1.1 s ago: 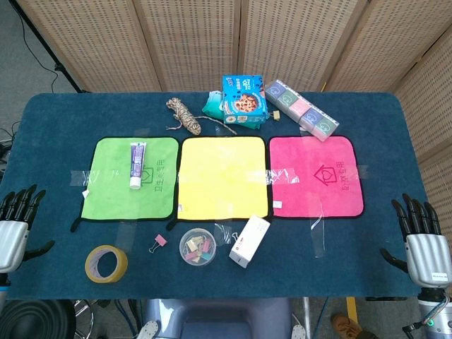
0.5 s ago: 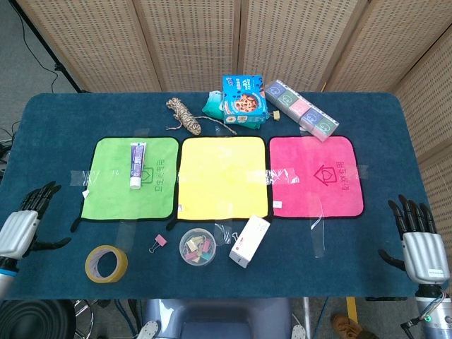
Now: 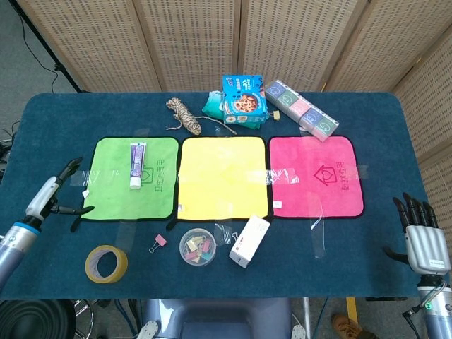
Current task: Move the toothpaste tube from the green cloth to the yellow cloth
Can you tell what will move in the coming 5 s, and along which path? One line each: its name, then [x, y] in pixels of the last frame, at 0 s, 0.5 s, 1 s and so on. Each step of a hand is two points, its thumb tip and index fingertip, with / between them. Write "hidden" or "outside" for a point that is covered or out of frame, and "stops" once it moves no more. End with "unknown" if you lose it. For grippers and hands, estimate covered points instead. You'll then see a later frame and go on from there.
purple and white toothpaste tube: [137, 165] [137, 165] [137, 165] [143, 165] [155, 166] [168, 168] [178, 171] [188, 174] [197, 176] [207, 178] [207, 178]
left robot hand: [94, 207]/[82, 158] [117, 194]/[108, 150] [136, 190]/[129, 150] [151, 193]/[145, 153] [163, 196]/[158, 155] [176, 199]/[173, 158] [186, 203]/[184, 161] [195, 207]/[194, 164] [204, 211]/[205, 167] [214, 215]/[216, 170] [183, 210]/[186, 161]
right robot hand: [383, 247]/[393, 198] [390, 246]/[403, 197] [393, 246]/[408, 197] [393, 246]/[407, 197] [393, 247]/[407, 198] [395, 247]/[409, 198] stops

